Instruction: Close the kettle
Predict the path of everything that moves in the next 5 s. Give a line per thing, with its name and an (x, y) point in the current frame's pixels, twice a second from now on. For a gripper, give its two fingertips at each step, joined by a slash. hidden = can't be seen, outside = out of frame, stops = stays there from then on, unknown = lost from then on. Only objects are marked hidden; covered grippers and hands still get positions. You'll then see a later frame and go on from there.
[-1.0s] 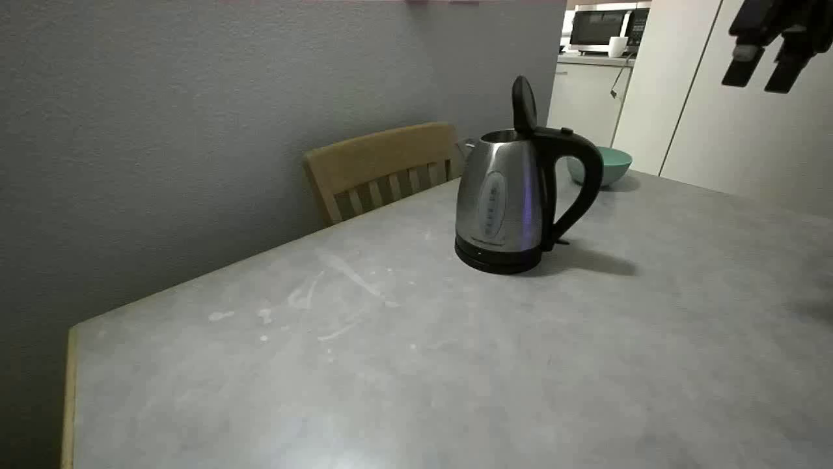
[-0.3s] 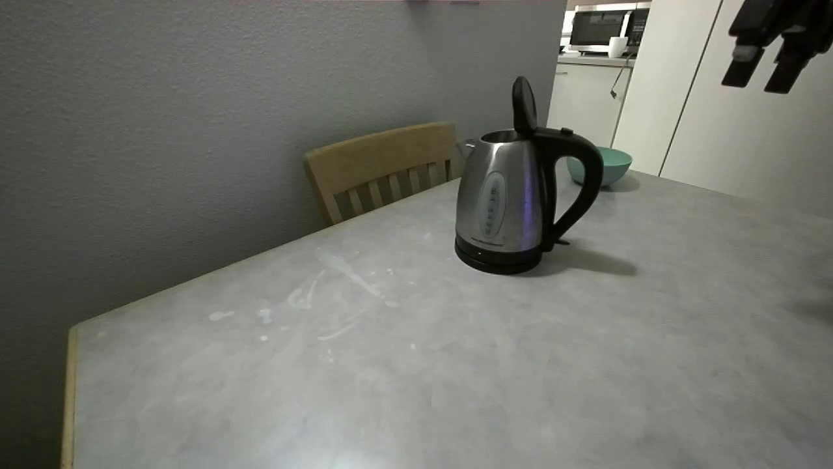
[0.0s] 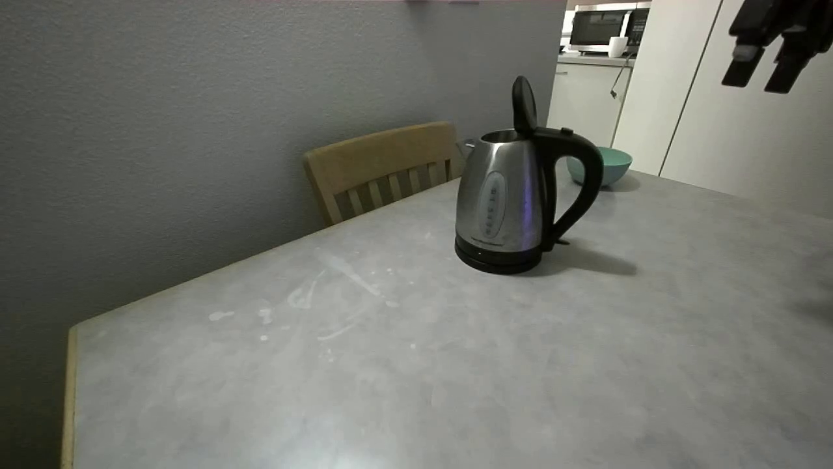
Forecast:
black kettle lid: (523, 106) (523, 106) (523, 106) (523, 106) (523, 106) (523, 106) (523, 106) (518, 109) (513, 117) (508, 126) (505, 133)
gripper: (773, 91)/(736, 87) (773, 91)/(736, 87) (773, 90)/(735, 86) (779, 48)/(737, 35) (695, 58)/(659, 50) (631, 76)/(595, 72) (621, 78)/(585, 69) (561, 102)/(538, 94) (497, 111)/(496, 110) (499, 110)/(499, 110) (503, 127)/(503, 126)

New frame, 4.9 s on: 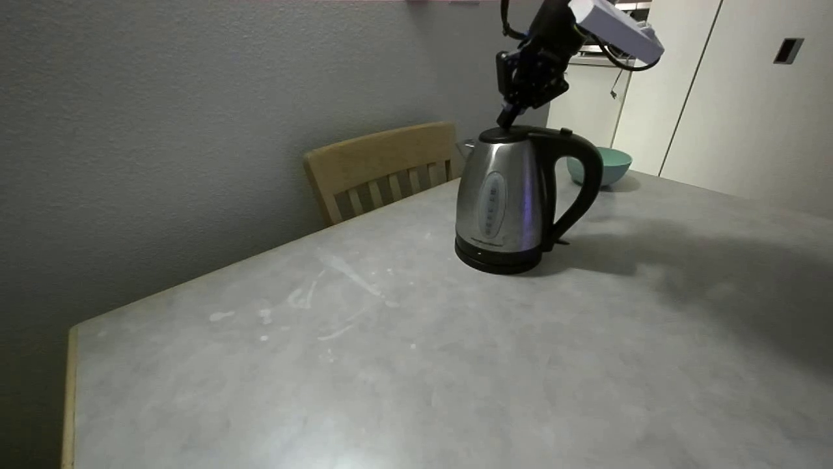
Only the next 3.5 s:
gripper: (503, 126)/(503, 126) (502, 127)/(502, 127) (503, 130)/(503, 130) (544, 130)/(544, 130) (580, 125)/(579, 125) (601, 114)/(587, 116) (613, 108)/(585, 113) (619, 101)/(579, 109)

